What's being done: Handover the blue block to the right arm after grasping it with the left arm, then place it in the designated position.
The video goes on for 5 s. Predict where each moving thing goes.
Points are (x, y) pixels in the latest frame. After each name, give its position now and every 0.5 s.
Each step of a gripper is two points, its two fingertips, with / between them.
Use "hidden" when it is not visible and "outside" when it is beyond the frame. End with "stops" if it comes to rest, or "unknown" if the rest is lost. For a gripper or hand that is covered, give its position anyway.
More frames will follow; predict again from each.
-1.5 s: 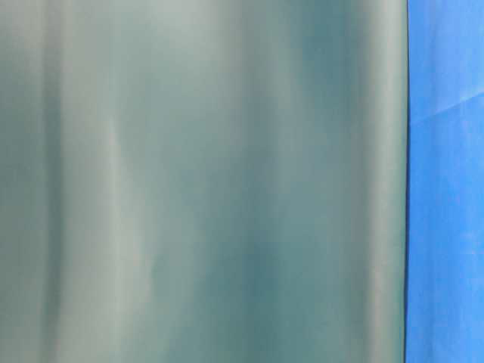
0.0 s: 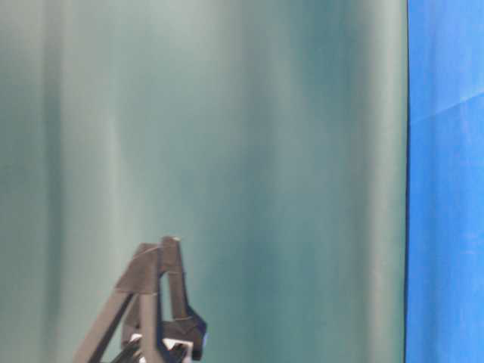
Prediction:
left gripper: (150, 245)/(172, 238) (170, 245)/(191, 238) (191, 246)/(210, 238) (212, 253)/(227, 244) (234, 261)/(244, 250) (292, 263)/(299, 252) (373, 262)/(377, 252) (453, 261)/(454, 251) outside outside outside

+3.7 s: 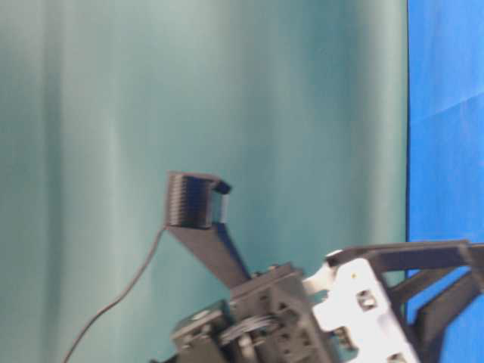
blue block: hidden hidden hidden hidden hidden hidden (305, 278) (229, 293) (225, 295) (216, 279) (206, 263)
left gripper: (482, 261)/(482, 251) outside outside outside outside outside (344, 280)/(333, 272) (264, 296)/(262, 284) (260, 297)/(258, 286) (248, 277)/(249, 267) (235, 257)/(241, 248)

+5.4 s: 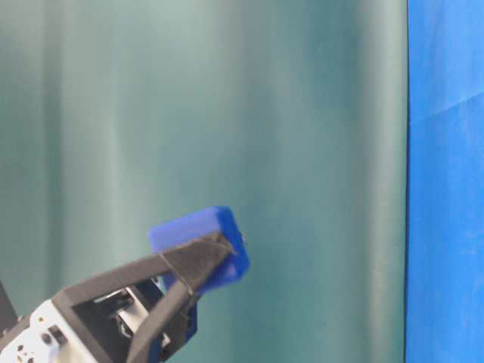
blue block: (199, 251) (151, 239) (103, 226) (85, 222) stops
left gripper: (225, 241)/(234, 233) (170, 224)/(186, 216) (114, 206)/(138, 199) (92, 199)/(119, 193) stops

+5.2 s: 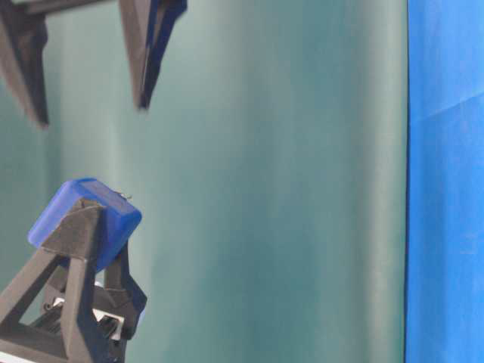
blue block: (85, 225) (85, 225) (85, 225) (87, 225) (89, 225) (91, 226) (79, 172) (65, 122) (56, 92) (57, 73) (68, 71)
left gripper: (92, 202)/(119, 197) (92, 202)/(119, 197) (92, 202)/(119, 197) (96, 201)/(122, 197) (98, 201)/(125, 197) (94, 205)/(130, 198) (102, 221)/(140, 210) (103, 233)/(140, 219) (96, 241)/(134, 226) (92, 245)/(131, 229) (94, 245)/(132, 229)
right gripper: (44, 126)/(141, 109) (41, 256)/(143, 241) (39, 269)/(144, 256) (48, 261)/(149, 253) (50, 260)/(151, 253) (52, 260)/(153, 252) (51, 215)/(142, 198) (53, 172)/(122, 146) (57, 143)/(103, 112) (75, 123)/(85, 92) (102, 114)/(77, 89)

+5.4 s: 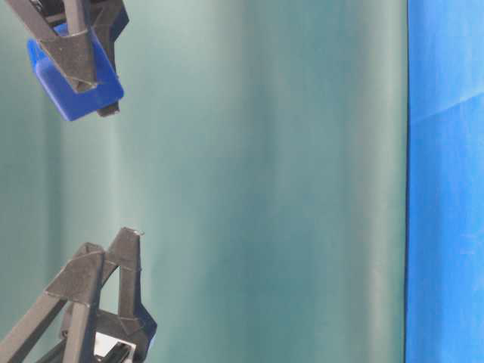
blue block: (75, 70) (77, 70) (89, 68) (153, 40) (194, 42) (325, 102) (440, 182) hidden hidden hidden hidden
right gripper: (110, 113)/(86, 88) (112, 112)/(90, 88) (124, 108)/(102, 85) (192, 71)/(178, 50) (233, 71)/(225, 51) (365, 122)/(375, 113) (479, 199)/(482, 198) outside outside outside outside

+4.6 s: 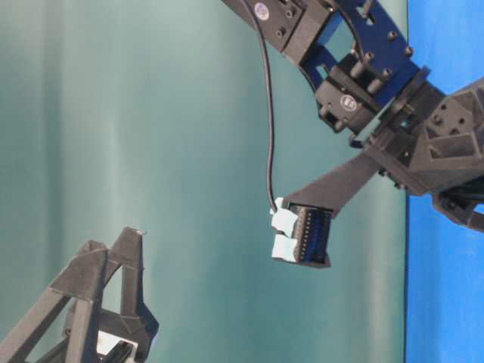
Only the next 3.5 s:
right gripper: outside outside (390, 198)/(398, 202) (318, 160)/(315, 156) (228, 112)/(214, 98) (139, 65)/(113, 41) (125, 62)/(94, 30) (114, 59)/(79, 22)

